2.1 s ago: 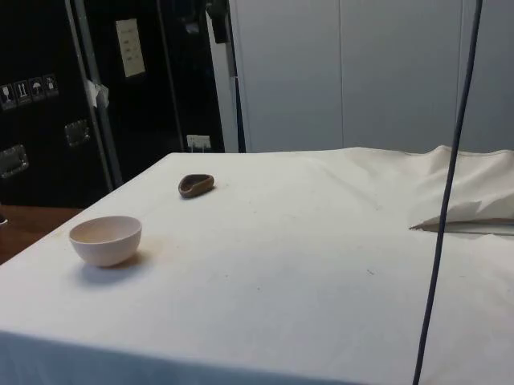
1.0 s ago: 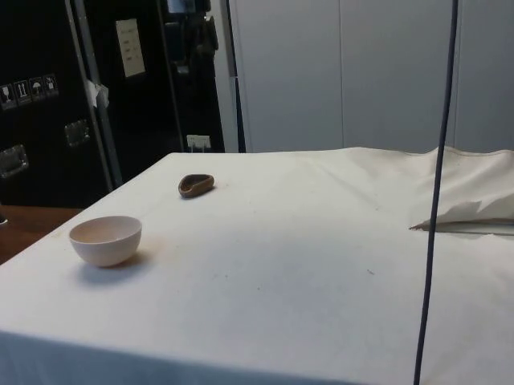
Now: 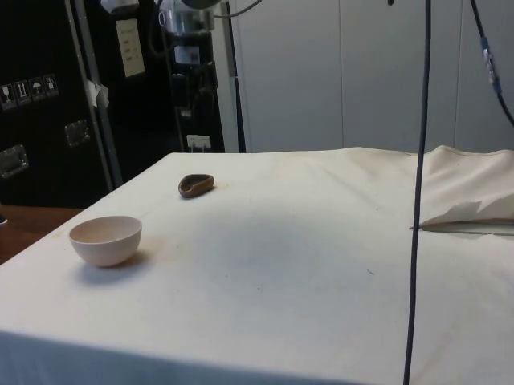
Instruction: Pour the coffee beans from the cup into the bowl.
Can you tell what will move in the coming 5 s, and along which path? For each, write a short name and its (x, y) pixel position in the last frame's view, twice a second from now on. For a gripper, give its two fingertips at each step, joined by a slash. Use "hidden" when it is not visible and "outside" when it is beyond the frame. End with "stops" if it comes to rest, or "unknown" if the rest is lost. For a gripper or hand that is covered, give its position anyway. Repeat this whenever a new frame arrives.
robot gripper: (187, 127)/(208, 118) (190, 136)/(208, 126) (194, 141)/(212, 131) (193, 148)/(212, 136) (192, 144)/(212, 134) (192, 154)/(212, 145) (193, 163)/(210, 155) (191, 171)/(208, 164) (192, 176)/(208, 168) (193, 180)/(208, 172) (194, 181)/(209, 172)

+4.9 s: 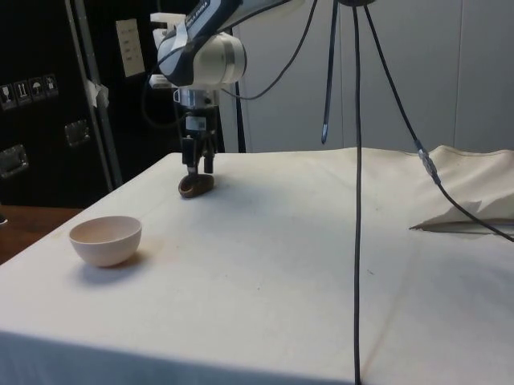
small brown cup: (197, 185) (197, 185) (197, 185) (197, 185) (198, 184) (192, 172) (183, 158) (173, 142) (163, 132) (152, 120) (141, 109)
robot gripper: (194, 181)/(209, 172) (194, 181)/(210, 172) (194, 182)/(210, 172) (199, 180)/(205, 176) (200, 178)/(203, 176) (194, 167)/(198, 164) (185, 152)/(189, 150) (175, 137)/(179, 135) (166, 125)/(170, 124) (155, 113)/(159, 111) (144, 101)/(148, 99)

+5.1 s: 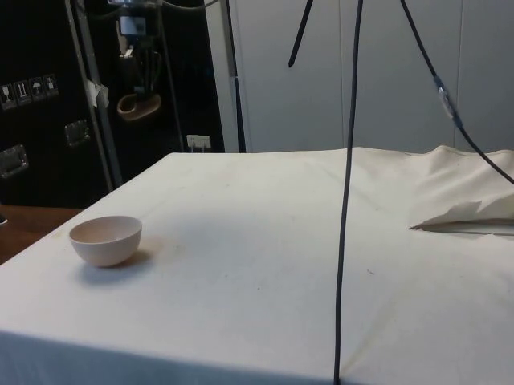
small brown cup: (139, 107) (130, 106) (121, 104) (114, 105) (114, 112) (113, 121) (111, 133) (111, 146) (111, 156) (113, 164) (114, 171)
robot gripper: (141, 99)/(145, 97) (132, 97)/(136, 95) (122, 95)/(126, 93) (115, 95)/(119, 93) (115, 102)/(119, 99) (114, 110)/(118, 107) (114, 121)/(117, 117) (113, 134)/(117, 130) (114, 143)/(117, 139) (115, 151)/(118, 147) (116, 157)/(120, 153)

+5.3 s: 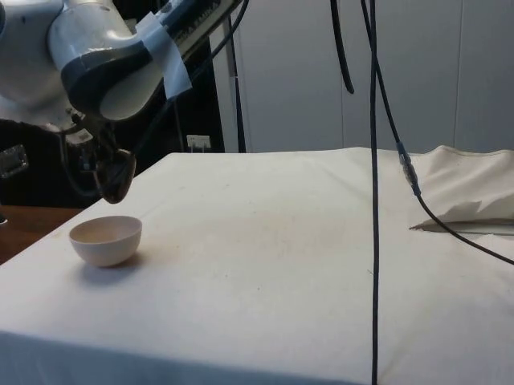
small brown cup: (115, 175) (116, 179) (111, 180) (108, 175) (104, 169) (99, 167) hidden hidden hidden (85, 144) (91, 141)
robot gripper: (117, 161)/(120, 157) (118, 164)/(121, 160) (113, 165)/(116, 161) (110, 160)/(113, 156) (107, 155)/(110, 151) (101, 152)/(104, 148) (97, 152)/(100, 148) (90, 145)/(93, 141) (86, 137)/(89, 133) (88, 130)/(91, 126) (93, 127)/(96, 123)

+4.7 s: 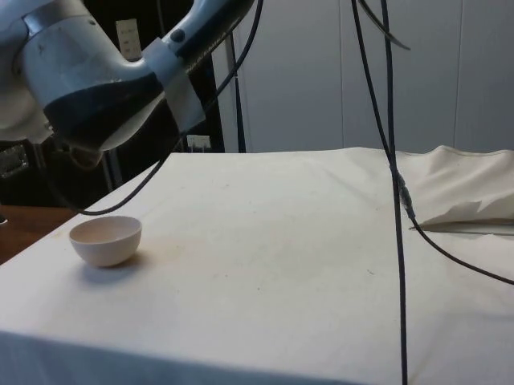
small brown cup: (87, 142) (93, 140) (95, 144) (97, 148) (100, 152) (104, 158) (108, 163) (121, 161) (137, 168) (155, 179) (170, 189)
robot gripper: (89, 128)/(92, 124) (96, 126)/(99, 122) (98, 130)/(101, 126) (100, 134)/(103, 130) (102, 138)/(105, 134) (107, 144)/(110, 140) (111, 148)/(114, 144) (124, 148)/(127, 144) (140, 155)/(144, 151) (158, 167)/(162, 163) (173, 177)/(177, 173)

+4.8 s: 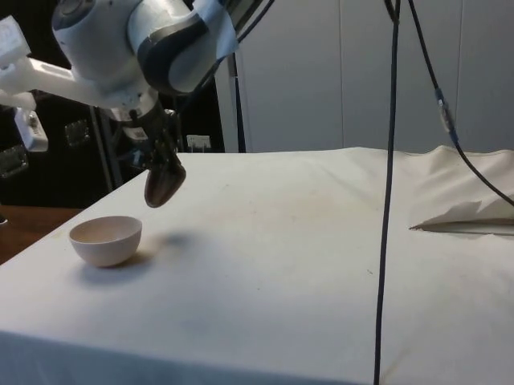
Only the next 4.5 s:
small brown cup: (165, 184) (179, 195) (188, 197) (195, 200) (196, 200) (202, 200) (206, 201) stops
robot gripper: (168, 173)/(172, 169) (181, 184)/(186, 180) (190, 187)/(194, 183) (198, 189)/(202, 186) (200, 190)/(204, 187) (199, 192)/(213, 185) (198, 192)/(222, 176) (202, 184)/(232, 163) (213, 166)/(242, 148) (219, 146)/(248, 128)

